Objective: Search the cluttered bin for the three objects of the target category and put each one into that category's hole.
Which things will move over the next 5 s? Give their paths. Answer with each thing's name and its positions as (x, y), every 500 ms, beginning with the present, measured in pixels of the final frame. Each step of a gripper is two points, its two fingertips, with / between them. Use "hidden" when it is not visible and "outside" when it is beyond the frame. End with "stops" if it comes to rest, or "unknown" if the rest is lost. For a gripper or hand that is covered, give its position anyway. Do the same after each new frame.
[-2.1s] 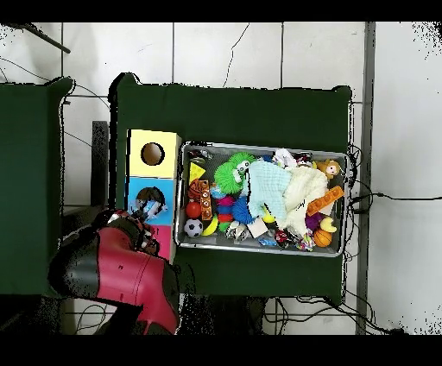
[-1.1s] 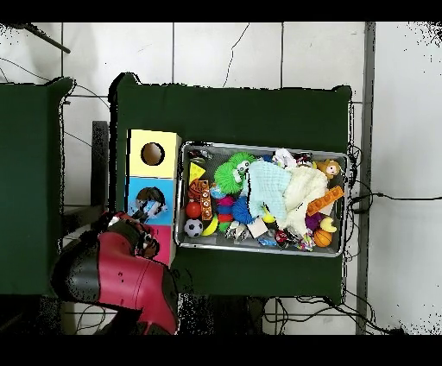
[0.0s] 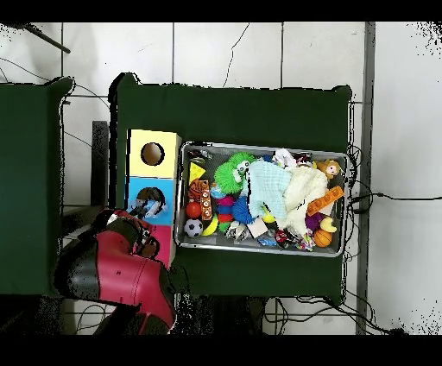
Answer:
crumpled light blue wrapper: (146, 209) (148, 208) (150, 207) (153, 206) (154, 204) (154, 204) (154, 203) (154, 203) (152, 204) (150, 208) (150, 210)
gripper: (147, 209)/(147, 209) (149, 208)/(149, 208) (150, 206)/(150, 206) (151, 203)/(151, 203) (152, 199)/(152, 199) (152, 195)/(152, 195) (152, 195)/(152, 195) (151, 195)/(151, 195) (148, 196)/(148, 196) (144, 202)/(144, 202) (145, 208)/(145, 208)

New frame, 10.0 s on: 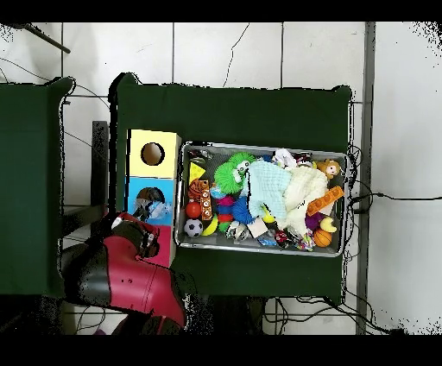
gripper: (149, 210)/(149, 210) (149, 210)/(149, 210) (150, 210)/(150, 210) (150, 208)/(150, 208) (150, 206)/(150, 206) (149, 202)/(149, 202) (148, 199)/(148, 199) (148, 200)/(148, 200) (148, 204)/(148, 204) (148, 219)/(148, 219) (150, 224)/(150, 224)

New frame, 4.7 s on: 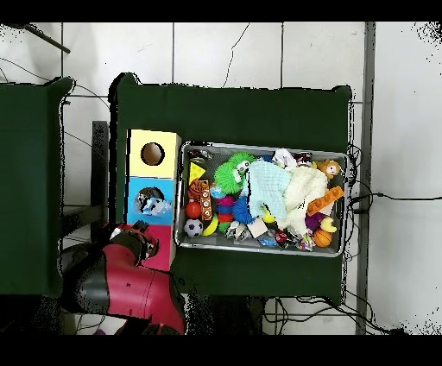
gripper: (148, 222)/(148, 222) (150, 224)/(150, 224) (151, 224)/(151, 224) (150, 223)/(150, 223) (146, 217)/(146, 217) (144, 209)/(144, 209) (150, 204)/(150, 204) (158, 202)/(158, 202) (159, 202)/(159, 202) (151, 202)/(151, 202) (146, 198)/(146, 198)

